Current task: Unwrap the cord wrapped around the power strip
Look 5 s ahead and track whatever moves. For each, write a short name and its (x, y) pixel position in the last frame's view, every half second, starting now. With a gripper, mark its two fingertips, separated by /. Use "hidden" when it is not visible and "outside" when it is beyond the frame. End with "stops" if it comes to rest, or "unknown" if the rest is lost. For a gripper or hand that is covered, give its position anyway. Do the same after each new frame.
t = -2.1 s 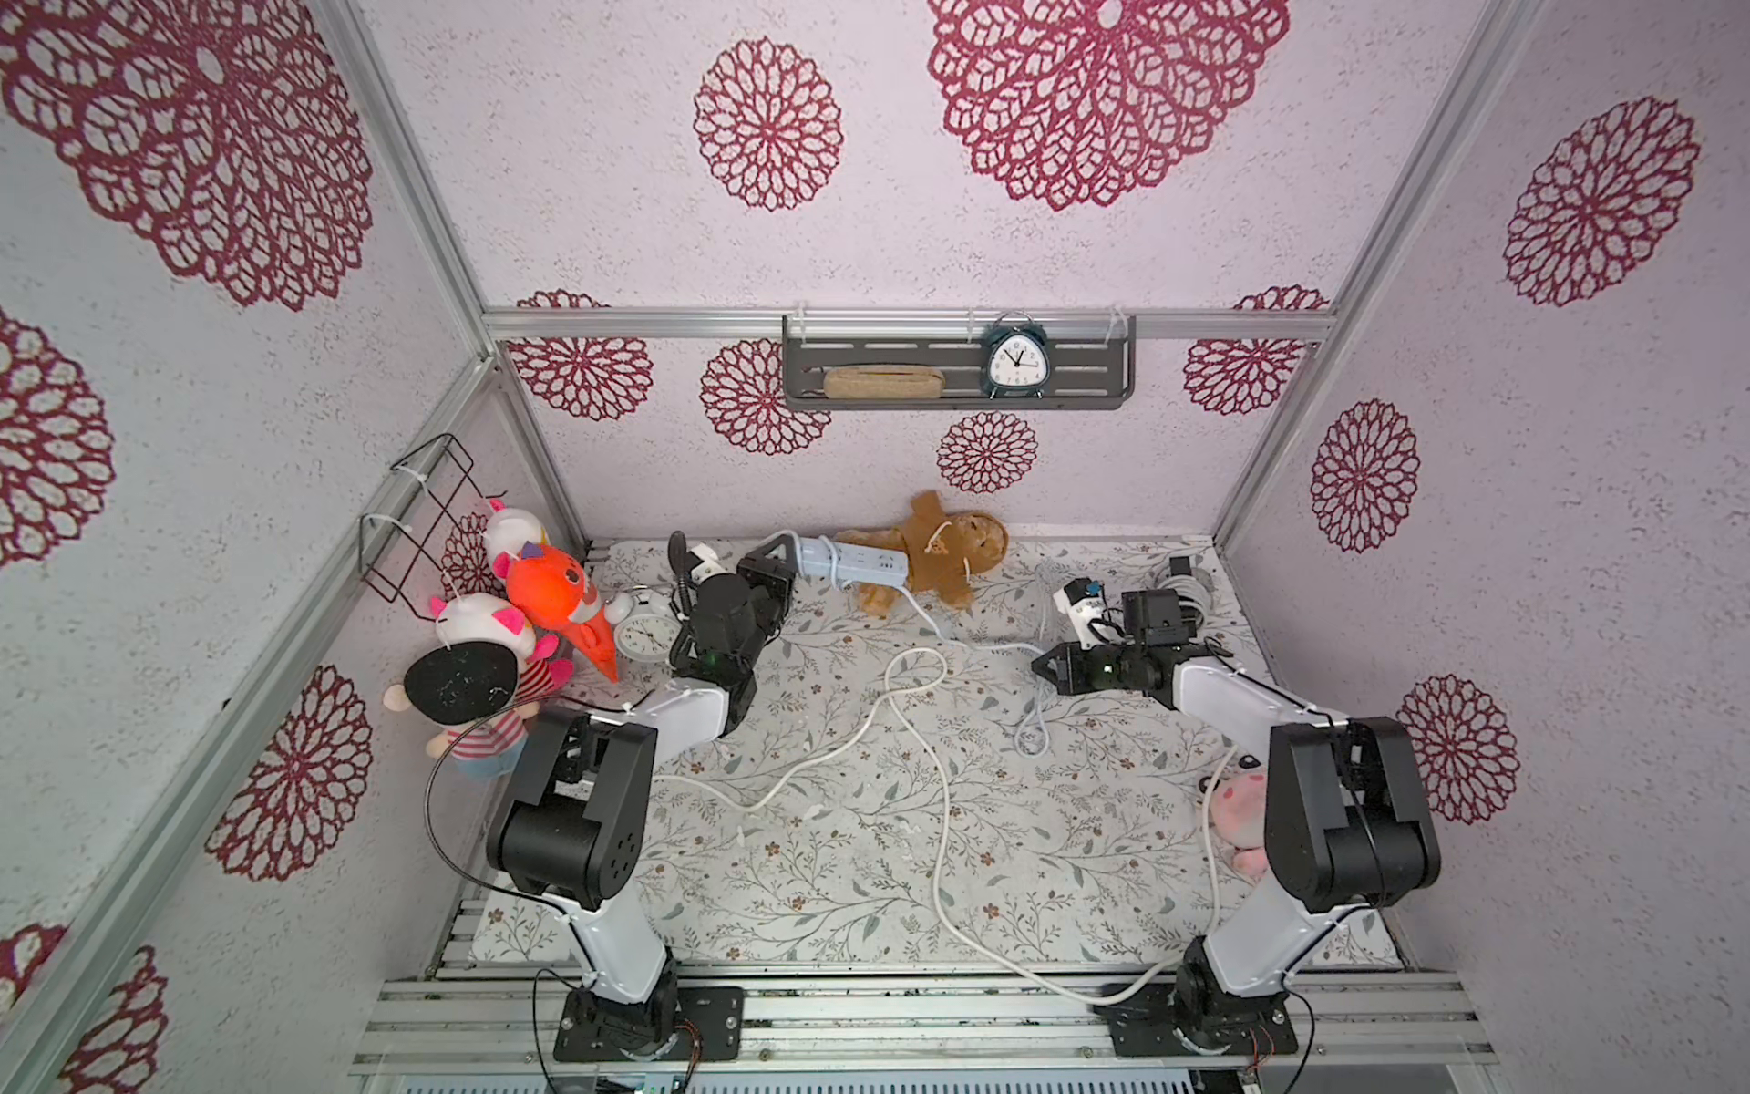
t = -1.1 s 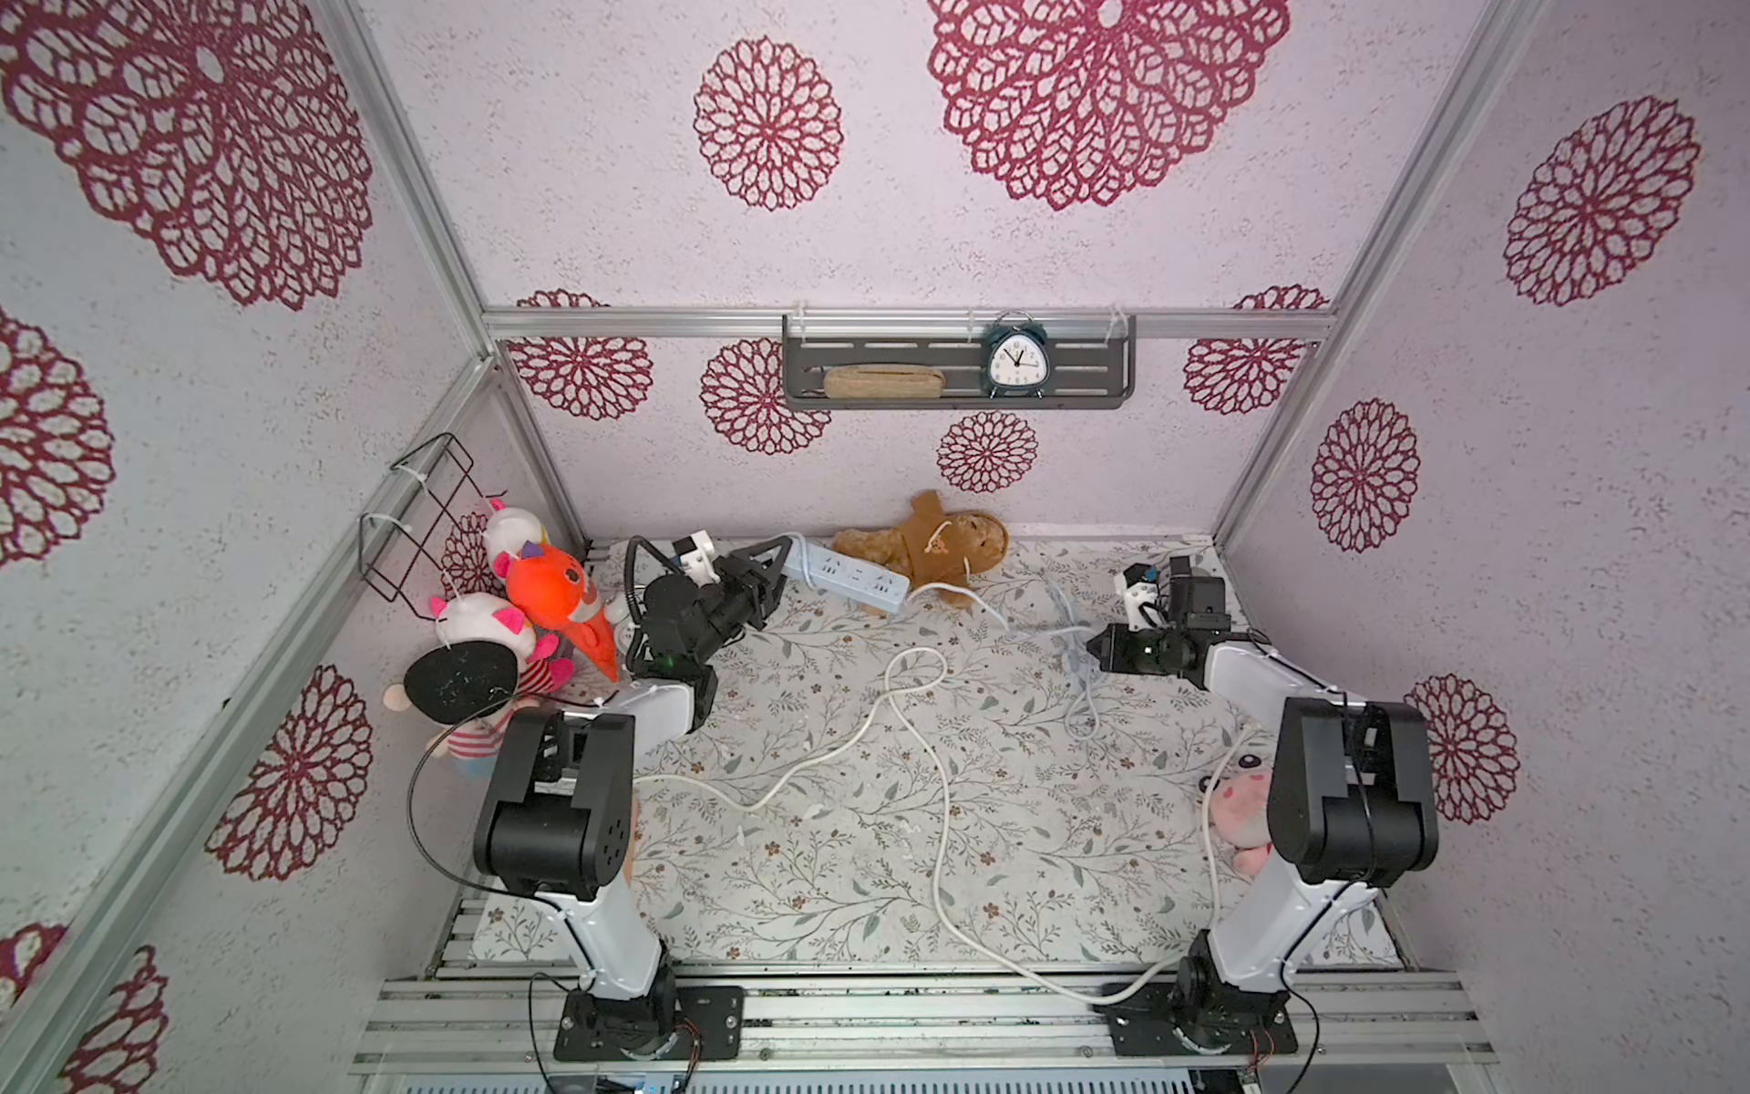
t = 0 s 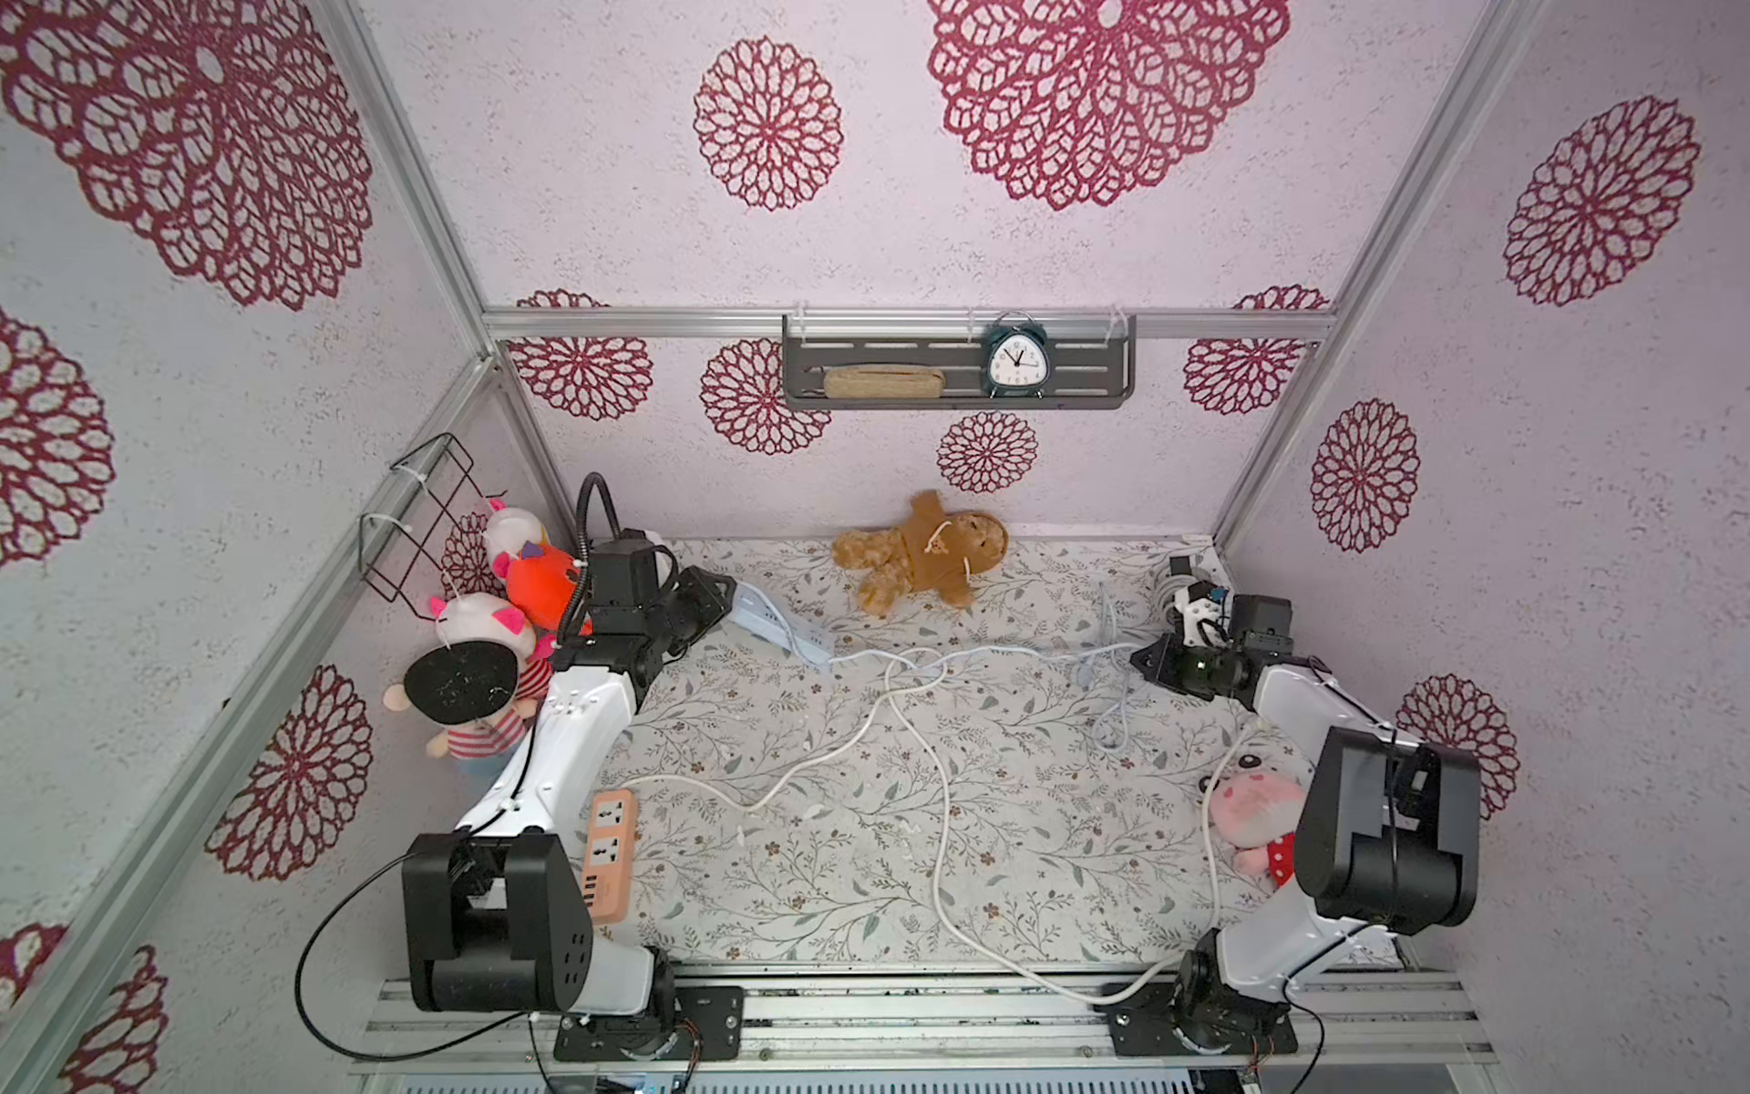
light blue power strip: (776, 621) (755, 629) (748, 617) (758, 596) (758, 577) (740, 576) (763, 609) (738, 656) (721, 680) (688, 690) (670, 696)
light blue power cord: (1017, 656) (1001, 656) (991, 630) (985, 624) (980, 628) (982, 630) (1000, 626) (996, 635) (985, 638) (973, 642) (960, 654)
robot's left gripper: (716, 596)/(728, 584) (691, 615)/(703, 600) (676, 590)/(688, 575) (690, 587)/(697, 570) (692, 575)/(698, 559) (668, 554)/(675, 537) (709, 574)/(722, 562) (707, 601)/(718, 591) (692, 626)/(706, 616) (646, 627)/(662, 616) (637, 643)/(652, 630)
robot's right gripper: (1136, 659)/(1140, 660) (1107, 656)/(1110, 658) (1089, 615)/(1091, 616) (1073, 616)/(1074, 617) (1040, 639)/(1041, 640) (1058, 648)/(1060, 649) (1128, 634)/(1131, 635) (1172, 658)/(1176, 660) (1176, 664)/(1179, 666) (1169, 670)/(1172, 673) (1176, 681)/(1179, 683)

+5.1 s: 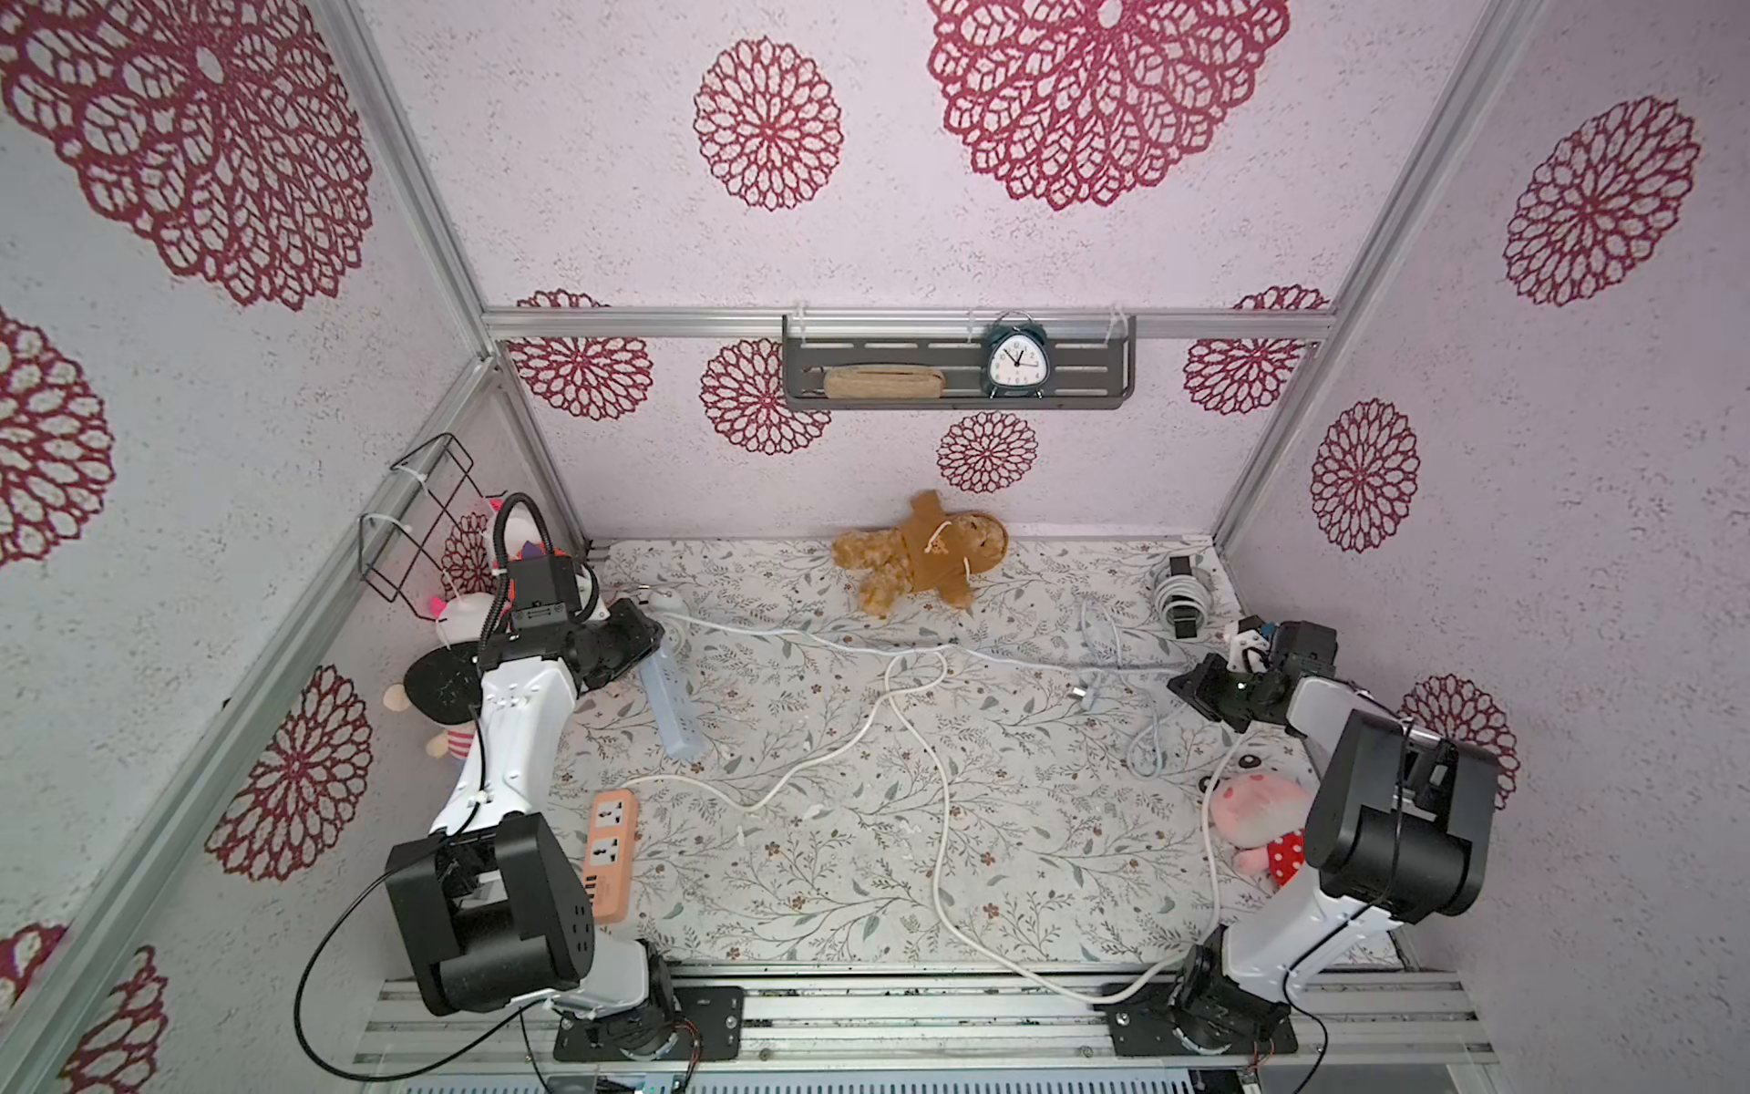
light blue power strip: (667, 697) (730, 654) (815, 648) (847, 651) (879, 654) (919, 645) (932, 636) stops
robot's left gripper: (642, 642)/(657, 630) (721, 591)/(735, 581) (827, 592)/(840, 585) (871, 600)/(885, 595) (880, 596)/(896, 591) (808, 594)/(872, 590) (856, 656)/(920, 677) (895, 634)/(960, 656) (912, 641)/(969, 659) (917, 642)/(972, 662) (901, 659)/(963, 691)
robot's right gripper: (1174, 684)/(1177, 687) (1167, 663)/(1202, 683) (1003, 639)/(1038, 641) (883, 641)/(916, 641) (860, 643)/(882, 646) (905, 627)/(926, 638) (938, 582)/(963, 597) (940, 595)/(966, 610) (932, 600)/(957, 614) (931, 604)/(956, 618) (922, 593)/(947, 609)

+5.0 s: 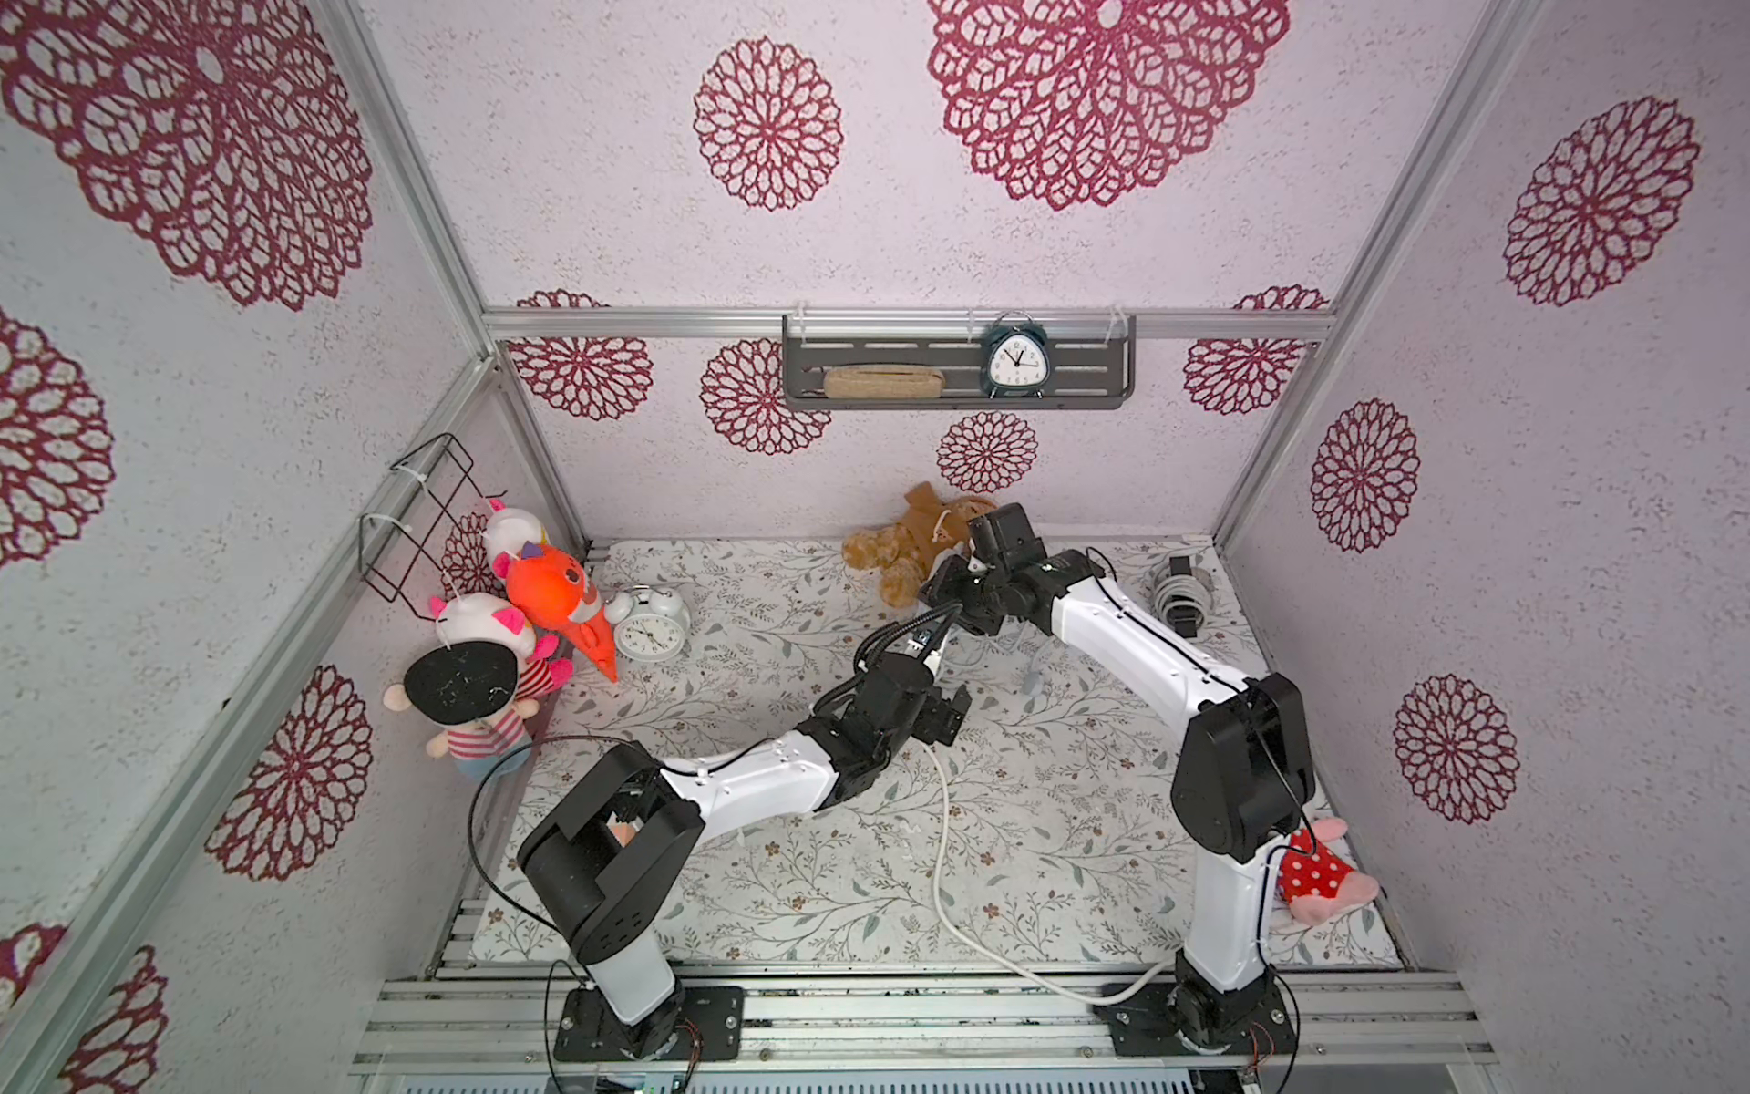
light blue power strip: (935, 635) (935, 635) (934, 635) (928, 635) (919, 635) (840, 607) (779, 662) (758, 698) (736, 735) stops
light blue power cord: (979, 648) (979, 648) (979, 648) (977, 648) (974, 648) (949, 643) (922, 643) (907, 643) (892, 643) stops
robot's left gripper: (901, 659)/(963, 691) (909, 633)/(959, 659) (914, 634)/(962, 659) (916, 634)/(949, 650) (892, 643)/(925, 656) (818, 625)/(853, 626) (768, 675)/(802, 669) (747, 712)/(779, 702) (731, 729)/(762, 715) (721, 745)/(752, 729) (699, 750)/(760, 721)
robot's right gripper: (922, 593)/(947, 609) (924, 602)/(948, 617) (922, 604)/(946, 619) (922, 603)/(946, 619) (922, 601)/(967, 627) (1036, 618)/(1060, 624) (1034, 652)/(1060, 657) (1022, 645)/(1041, 649) (1035, 658)/(1037, 658) (1045, 655)/(1073, 659) (980, 637)/(1016, 636)

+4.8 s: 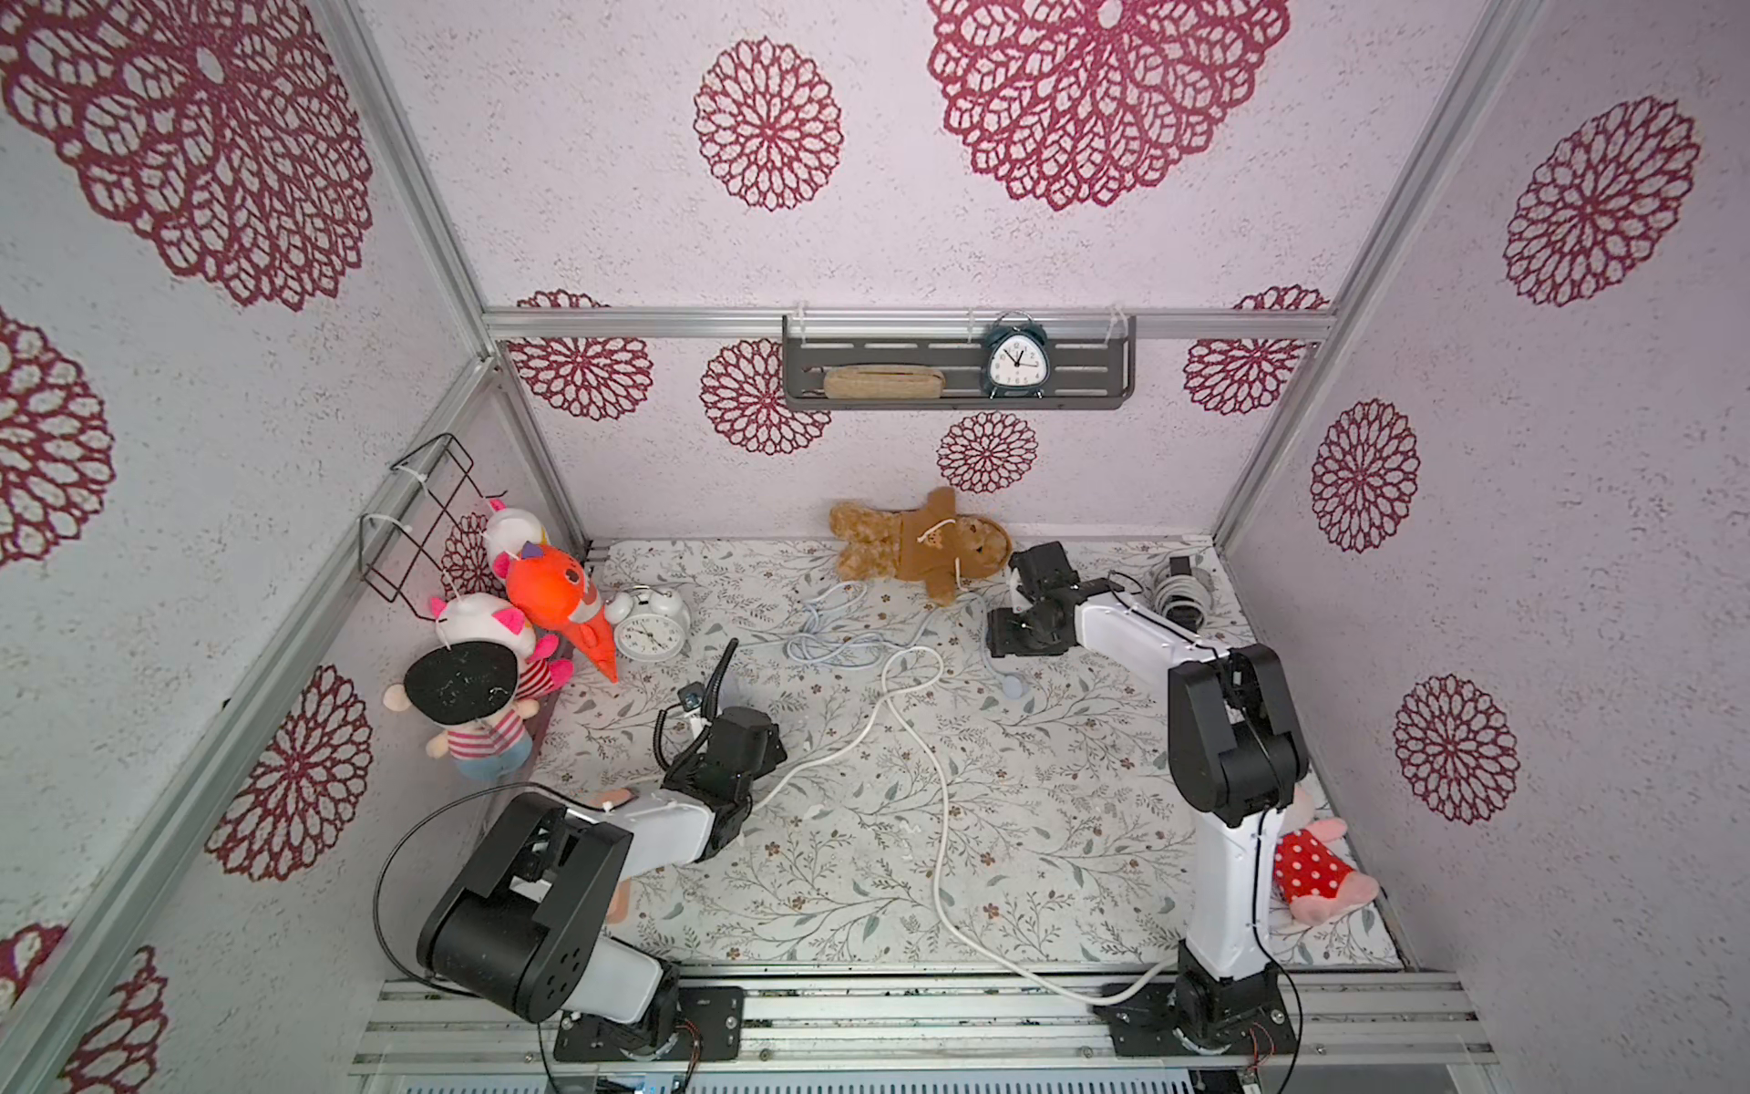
light blue power strip: (727, 749) (729, 737) (737, 731) (751, 736) (756, 738) (762, 743) (753, 749) (737, 757) (727, 769) stops
light blue power cord: (886, 643) (889, 644) (905, 648) (928, 651) (932, 651) (932, 649) (954, 654) (977, 672) (979, 703) (946, 682) (956, 686)
robot's left gripper: (705, 752)/(761, 725) (694, 702)/(745, 679) (708, 673)/(753, 662) (721, 667)/(775, 662) (782, 649)/(827, 657) (810, 674)/(833, 680) (801, 673)/(804, 674) (738, 674)/(741, 673) (709, 688)/(713, 687) (698, 689)/(739, 677) (741, 636)/(795, 639)
robot's right gripper: (991, 641)/(1028, 640) (977, 632)/(1000, 633) (1003, 647)/(1008, 647) (1067, 648)/(1072, 649) (1063, 654)/(1067, 654) (1063, 647)/(1068, 648) (1090, 648)/(1096, 649) (1184, 741)/(1189, 745) (1170, 737)/(1201, 752) (997, 670)/(1028, 661) (935, 683)/(956, 674)

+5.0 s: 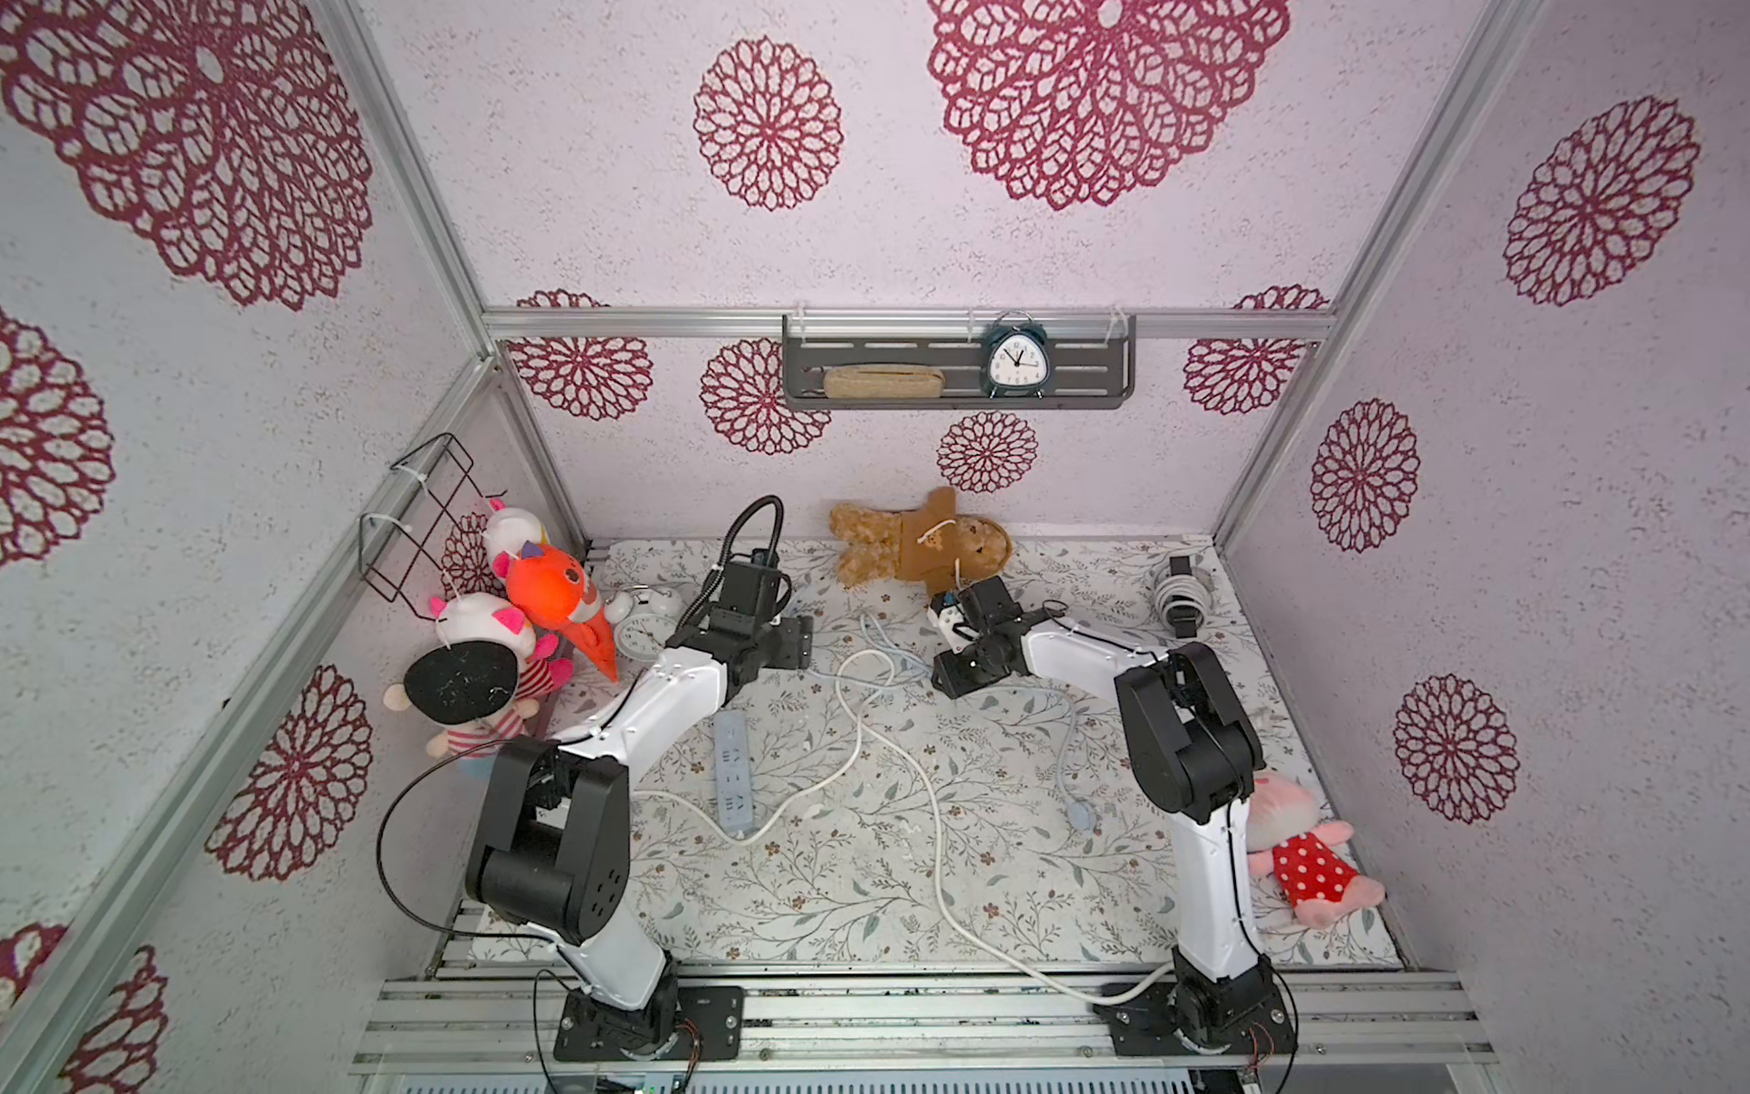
light blue power cord: (957, 686) (971, 690) (985, 694) (997, 697) (987, 695) (977, 692) (964, 688) (908, 679) (916, 695) (922, 707) (932, 720)
robot's left gripper: (750, 633)/(804, 636) (864, 671)/(913, 689) (887, 661)/(933, 681) (924, 678)/(926, 679) (883, 670)/(886, 671) (847, 674)/(851, 674) (730, 657)/(734, 656) (807, 645)/(811, 645) (832, 664)/(836, 665) (848, 673)/(851, 673) (869, 678)/(872, 679)
robot's right gripper: (935, 683)/(955, 676) (952, 675)/(956, 674) (965, 660)/(968, 660) (962, 658)/(966, 658) (1073, 664)/(1076, 665) (1135, 714)/(1138, 717) (1223, 735)/(1225, 736) (1083, 674)/(1106, 677) (963, 661)/(994, 660) (925, 654)/(952, 645) (887, 687)/(908, 677)

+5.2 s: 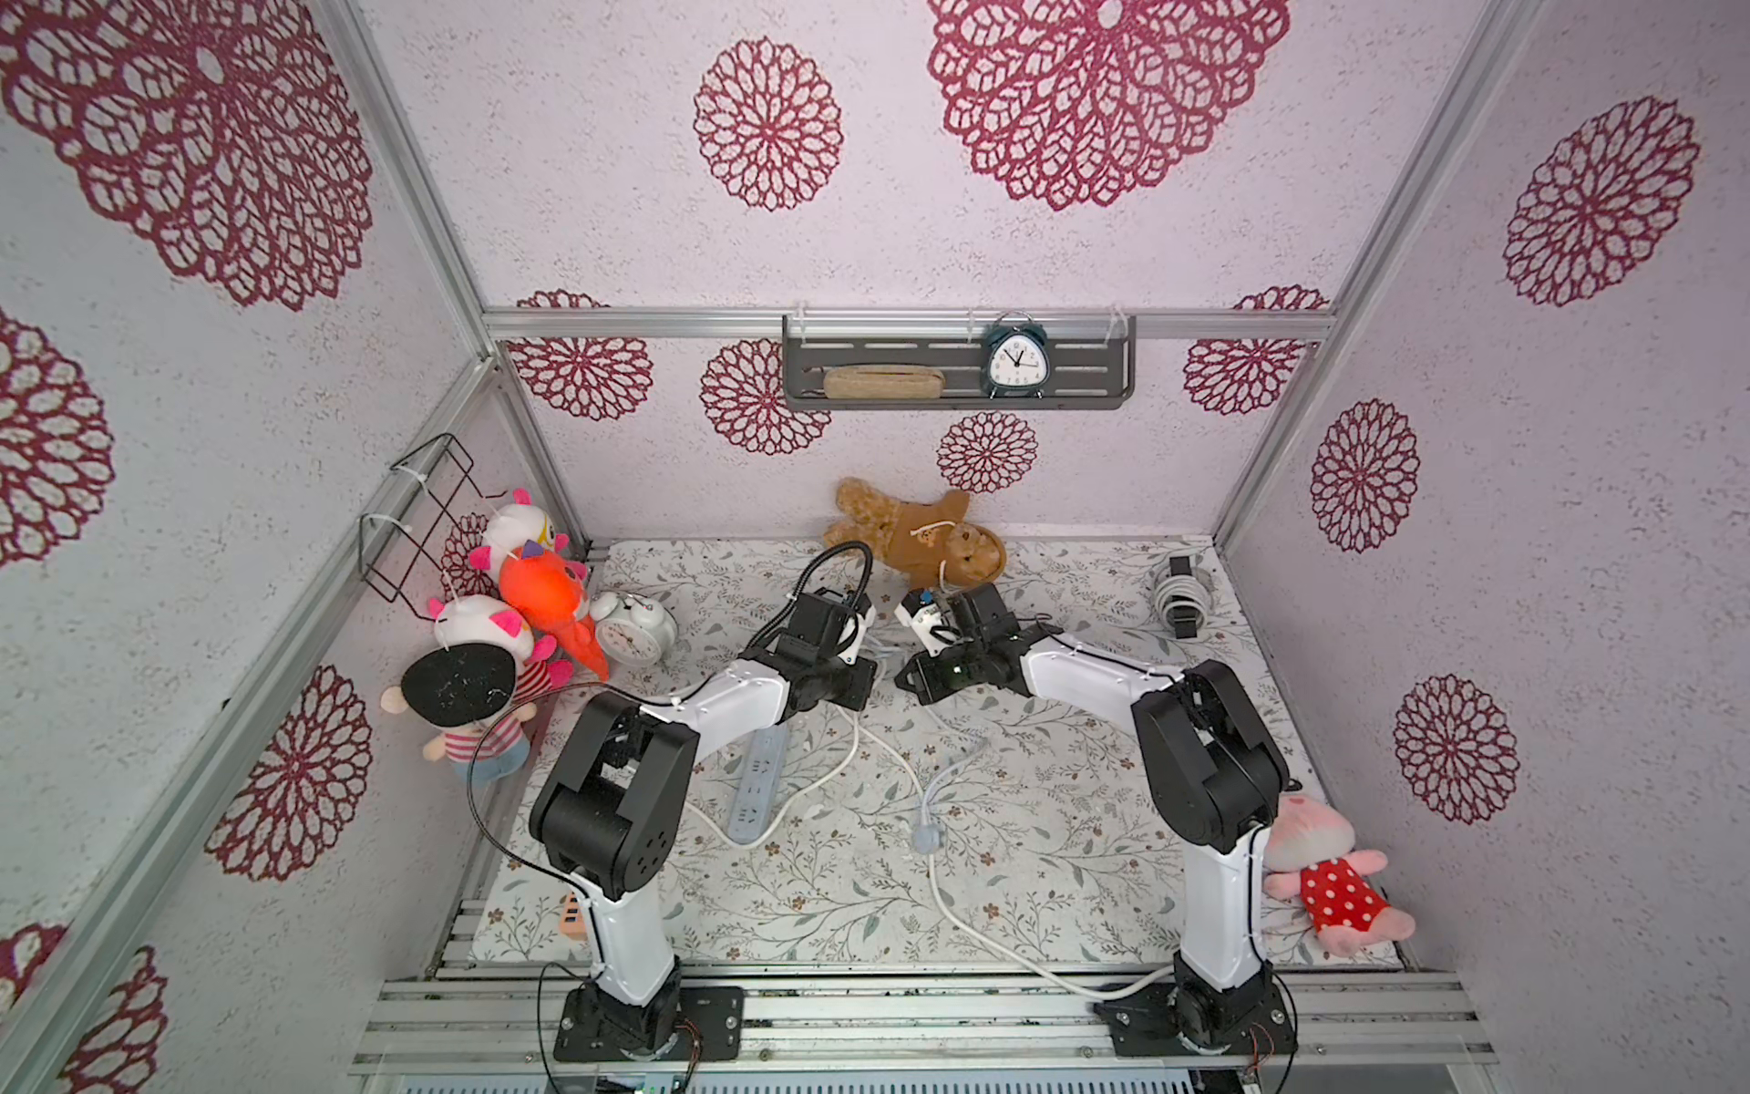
light blue power cord: (935, 725) (1001, 706) (1034, 722) (1058, 728) (1071, 738) (1061, 730) (1017, 708) (1001, 708) stops
robot's left gripper: (867, 678)/(871, 679) (844, 674)/(848, 675) (836, 682)/(840, 683) (884, 686)/(888, 687) (886, 692)/(931, 712) (880, 654)/(937, 679) (748, 701)/(793, 697) (738, 722)/(771, 714) (745, 716)/(777, 708) (779, 709)/(819, 704) (804, 708)/(833, 704)
robot's right gripper: (900, 681)/(903, 680) (1065, 684)/(1069, 685) (1125, 718)/(1130, 720) (1166, 741)/(1171, 743) (1181, 744)/(1208, 754) (1157, 703)/(1201, 716) (951, 662)/(981, 651) (825, 701)/(847, 682) (823, 690)/(828, 686) (837, 682)/(840, 679) (839, 681)/(843, 679)

